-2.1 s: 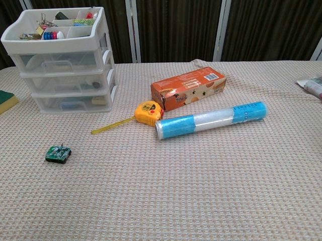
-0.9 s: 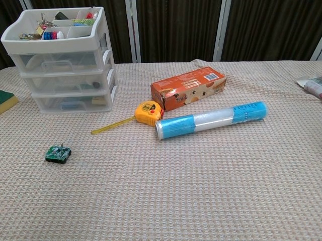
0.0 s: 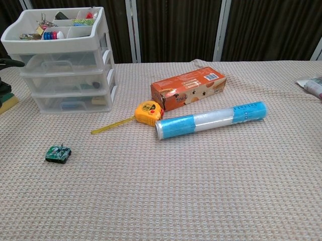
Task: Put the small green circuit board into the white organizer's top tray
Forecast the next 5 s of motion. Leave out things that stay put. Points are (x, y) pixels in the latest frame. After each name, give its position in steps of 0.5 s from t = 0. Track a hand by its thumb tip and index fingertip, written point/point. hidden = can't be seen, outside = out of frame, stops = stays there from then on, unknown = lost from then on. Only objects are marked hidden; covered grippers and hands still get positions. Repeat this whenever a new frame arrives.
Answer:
clear plastic drawer: (61, 57) (61, 57) (61, 57) (61, 57) (63, 57) (61, 60) (59, 63) (59, 63) (59, 63) (59, 64) (59, 68)
left robot hand: (0, 106)/(24, 65) (24, 109)/(47, 68) (37, 110)/(59, 70) (49, 108)/(69, 70) (57, 109)/(75, 71) (50, 110)/(71, 72) (39, 113)/(62, 73) (14, 109)/(51, 66) (0, 92)/(37, 52) (0, 90)/(28, 60) (0, 97)/(30, 75)

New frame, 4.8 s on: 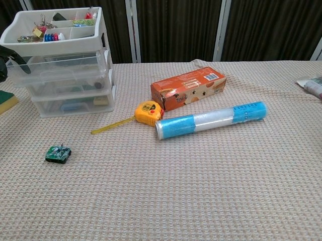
clear plastic drawer: (59, 66) (60, 71) (57, 75) (58, 79) (57, 81) stops
left robot hand: (0, 95)/(29, 72) (0, 99)/(32, 79) (0, 101)/(27, 81) (0, 104)/(29, 86) (0, 99)/(31, 75) (0, 85)/(22, 55) (0, 113)/(20, 82) (1, 151)/(27, 117) (15, 172)/(45, 138) (37, 164)/(59, 140) (46, 161)/(63, 143)

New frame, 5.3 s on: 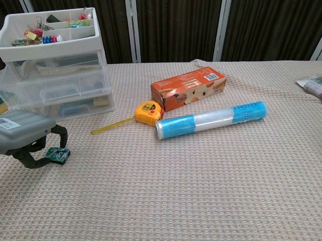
small green circuit board: (57, 155) (58, 158) (60, 158) (66, 147) (75, 105) (63, 58) (46, 56) (44, 73) (48, 84) stops
left robot hand: (50, 160)/(62, 148) (53, 158)/(63, 151) (55, 158)/(66, 152) (60, 146)/(72, 140) (67, 104)/(81, 96) (56, 56)/(69, 49) (41, 54)/(52, 48) (34, 71)/(47, 59) (31, 82)/(49, 58) (33, 52)/(40, 54) (9, 92)/(48, 86)

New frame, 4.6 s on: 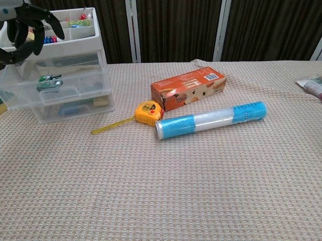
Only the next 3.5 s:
small green circuit board: (49, 83) (49, 83) (50, 83) (50, 82) (51, 75) (51, 66) (50, 60) (51, 64)
clear plastic drawer: (55, 82) (55, 82) (55, 82) (56, 81) (56, 74) (55, 64) (54, 57) (57, 62)
left robot hand: (33, 45)/(37, 54) (3, 104)/(51, 94) (8, 128)/(61, 122) (11, 132)/(65, 126) (7, 121)/(59, 113) (3, 110)/(49, 101) (1, 101)/(43, 91) (3, 102)/(49, 90)

